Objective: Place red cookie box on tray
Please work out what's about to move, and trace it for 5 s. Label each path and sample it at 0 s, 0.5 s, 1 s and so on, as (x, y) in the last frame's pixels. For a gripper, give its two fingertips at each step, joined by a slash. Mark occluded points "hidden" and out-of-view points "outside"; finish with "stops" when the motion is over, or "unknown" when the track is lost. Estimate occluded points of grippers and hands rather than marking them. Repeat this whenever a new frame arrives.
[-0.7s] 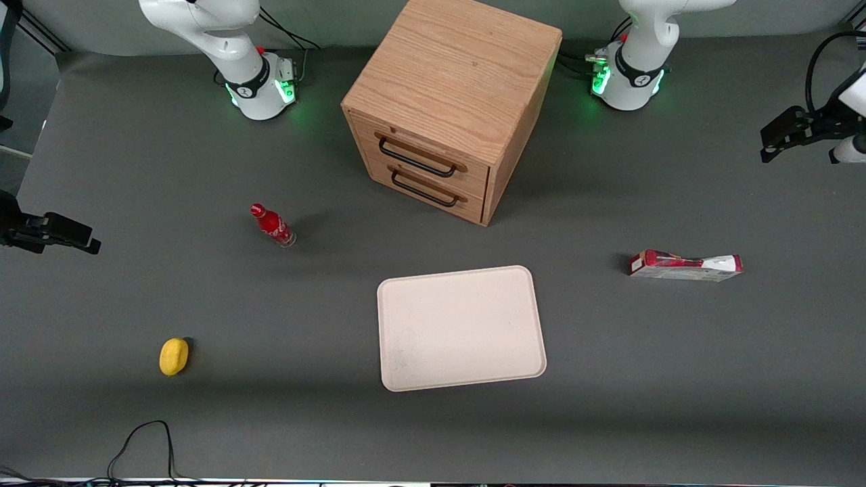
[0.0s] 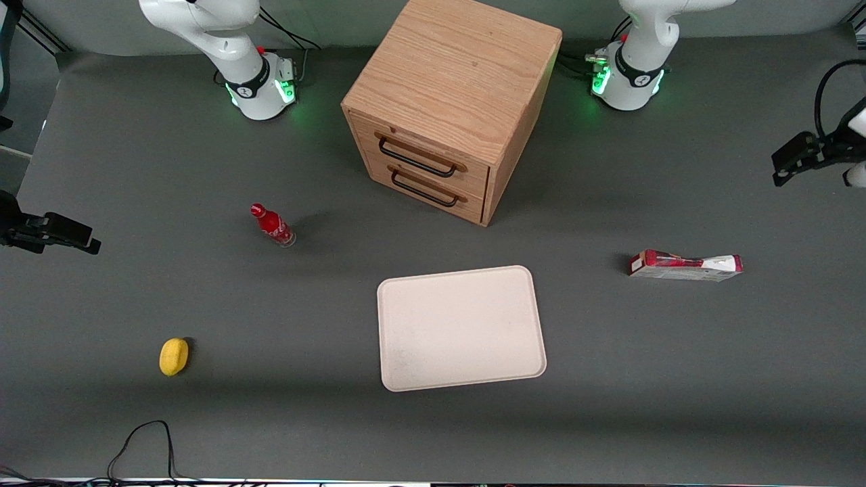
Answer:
red cookie box: (686, 266) (686, 266) (686, 266) (686, 266) (686, 266) (686, 266) (702, 269) (739, 267) (677, 252) (579, 265) (535, 293)
gripper: (776, 182)/(841, 182) (756, 250)/(794, 222) (737, 290)/(746, 251) (718, 291)/(721, 254) (702, 285)/(703, 250) (692, 275)/(692, 263) (702, 279)/(703, 277) (753, 277)/(755, 276) (672, 258)/(675, 258) (571, 269)/(574, 269) (529, 302)/(532, 301)

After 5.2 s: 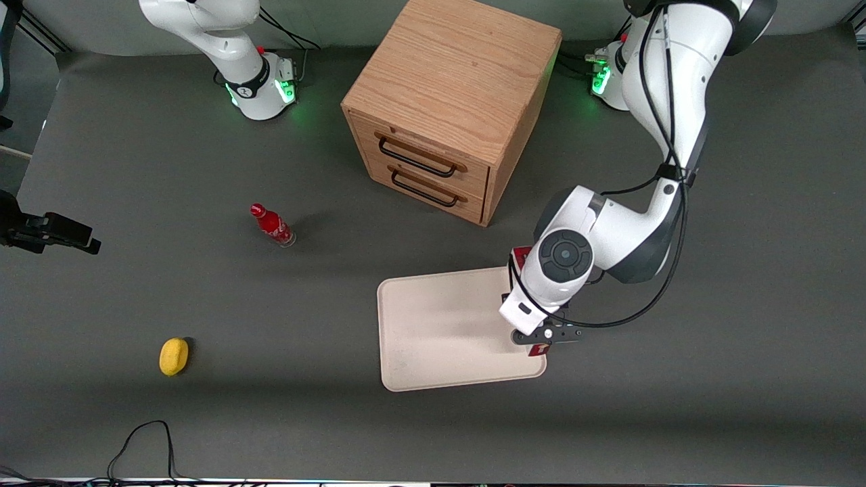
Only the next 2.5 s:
gripper: (528, 307)/(531, 307) (528, 315)/(530, 314) (520, 319)/(528, 318) (513, 332)/(552, 327) (629, 306)/(679, 297) (730, 234)/(787, 226)

